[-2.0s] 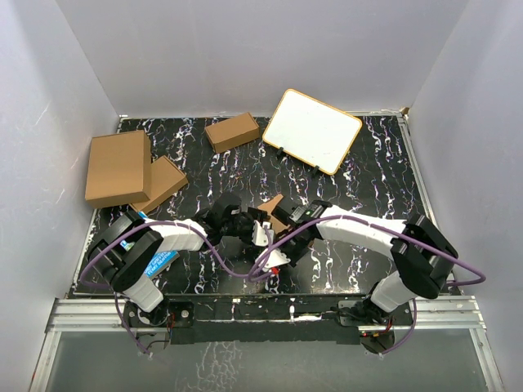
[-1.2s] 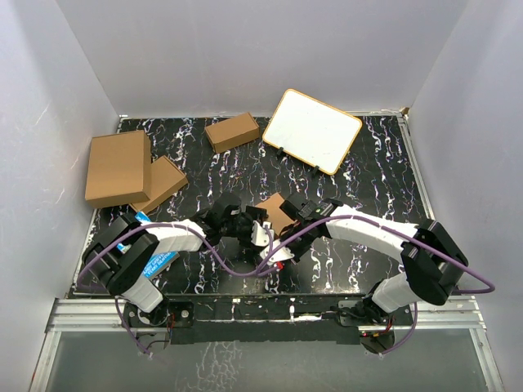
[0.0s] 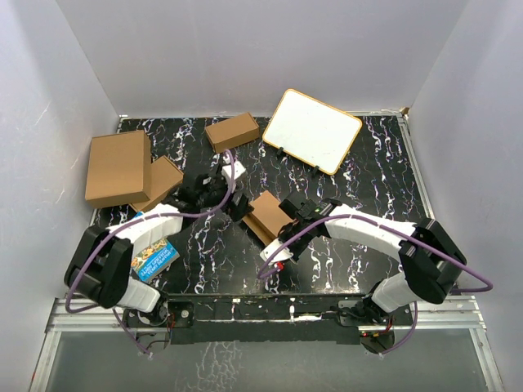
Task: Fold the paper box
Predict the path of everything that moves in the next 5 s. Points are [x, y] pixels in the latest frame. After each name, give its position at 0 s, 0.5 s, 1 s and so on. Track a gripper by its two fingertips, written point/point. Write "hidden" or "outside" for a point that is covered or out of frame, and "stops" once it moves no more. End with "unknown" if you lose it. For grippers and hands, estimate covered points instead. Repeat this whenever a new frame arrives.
robot's left gripper: [240, 189]/[255, 209] [242, 195]/[258, 205] [247, 201]/[258, 207] [249, 203]/[257, 207] stops
robot's right gripper: [282, 253]/[280, 252] [281, 253]/[280, 252] [281, 254]/[280, 253] [278, 255]/[277, 254] [276, 256]/[274, 255] [274, 257]/[272, 256] [272, 257]/[271, 256] [271, 258]/[270, 256] [270, 257]/[269, 256] [274, 254]/[272, 252] [276, 252]/[275, 251]

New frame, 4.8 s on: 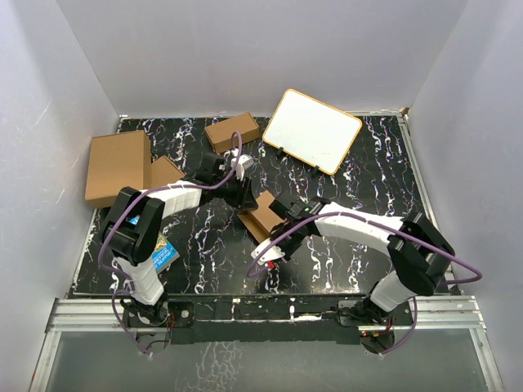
robot's left gripper: [251, 204]/[257, 207] [251, 204]/[257, 207] [250, 203]/[258, 206] [243, 183]/[260, 187] [233, 200]/[237, 201] [250, 262]/[251, 263] [264, 266]/[264, 267] [276, 259]/[277, 260] [281, 254]/[281, 255] [273, 246]/[280, 256] [265, 261]/[270, 267]
robot's right gripper: [276, 253]/[275, 252] [278, 252]/[277, 251] [282, 248]/[278, 242] [290, 240]/[285, 224] [308, 222]/[309, 206] [309, 225]/[307, 212] [309, 230]/[306, 222] [307, 233]/[305, 228] [303, 239]/[302, 236] stops

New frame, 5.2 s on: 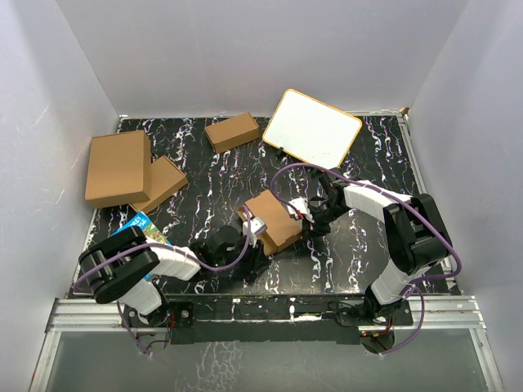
small brown cardboard box: [271, 220] [271, 216] [269, 215] [268, 213] [266, 214] [264, 214] [263, 214] stops
robot's left gripper: [268, 258]/[271, 262] [279, 249]/[280, 250] [271, 244]/[272, 245] [260, 246]/[267, 249] [247, 231]/[262, 227] [254, 247]/[268, 233] [259, 247]/[271, 231] [262, 248]/[270, 234] [265, 245]/[272, 234] [269, 241]/[274, 236] [271, 243]/[276, 238]
robot's right gripper: [303, 239]/[302, 236] [299, 241]/[299, 239] [306, 241]/[303, 233] [293, 215]/[297, 208] [287, 210]/[293, 210] [286, 214]/[291, 215] [284, 215]/[289, 216] [284, 215]/[288, 216] [283, 216]/[287, 217] stops

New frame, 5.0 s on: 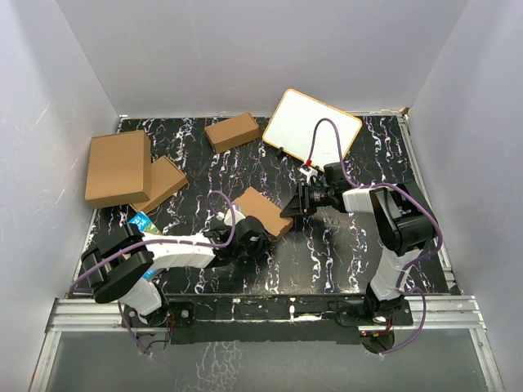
robot's left gripper: [271, 243]/[276, 238] [269, 243]/[273, 238] [254, 244]/[273, 229] [219, 225]/[236, 209] [225, 216]/[237, 204] [231, 207]/[235, 203] [233, 202]/[235, 201] [224, 214]/[236, 205] [253, 242]/[265, 231] [259, 245]/[269, 236] [263, 243]/[268, 239]

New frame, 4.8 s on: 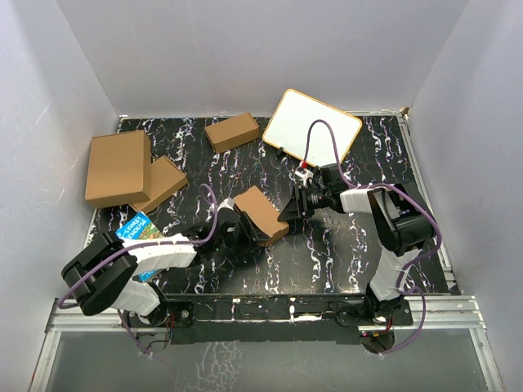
small brown cardboard box: [261, 216] [259, 217] [260, 216] [261, 215] [265, 212] [270, 208] [271, 208] [272, 207] [276, 205] [277, 202] [261, 189]
robot's left gripper: [261, 244]/[269, 237] [265, 242]/[268, 240] [257, 239]/[270, 233] [233, 231]/[234, 231] [250, 215]/[252, 214] [228, 200]/[251, 202] [240, 208]/[257, 206] [242, 214]/[258, 207] [254, 215]/[267, 205] [267, 209]/[274, 204] [254, 196]/[264, 194]
robot's right gripper: [278, 218]/[282, 219] [275, 219]/[279, 219] [277, 217]/[283, 217] [286, 209]/[287, 208] [285, 216]/[287, 216] [296, 184]/[309, 170] [283, 208]/[291, 208] [284, 210]/[287, 211] [289, 210]/[291, 211] [290, 209]/[294, 211] [299, 198]/[305, 197]

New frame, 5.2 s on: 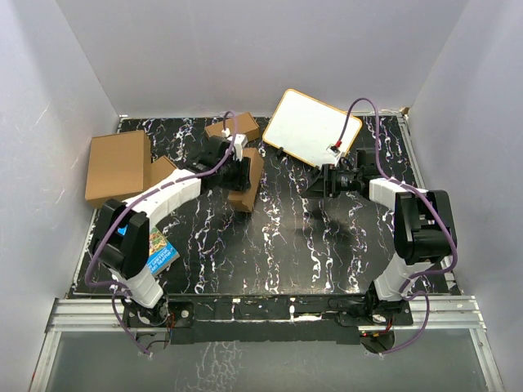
small brown cardboard box: [246, 180] [247, 184] [255, 185] [272, 182] [284, 182] [290, 188] [296, 194] [296, 194] [296, 193] [294, 191] [285, 190]
robot's left gripper: [238, 184]/[250, 186] [236, 190]/[259, 204] [220, 176]/[226, 176] [245, 187]/[247, 187] [277, 178]/[279, 178] [279, 188]/[282, 189] [262, 182]/[282, 186] [266, 208]/[286, 225] [271, 200]/[294, 216] [278, 201]/[290, 209] [263, 197]/[273, 208]
robot's right gripper: [301, 194]/[308, 193] [302, 198]/[308, 195] [302, 200]/[307, 196] [276, 195]/[278, 194] [287, 197]/[289, 197] [284, 214]/[287, 213] [326, 192]/[330, 191] [321, 196]/[325, 195] stops

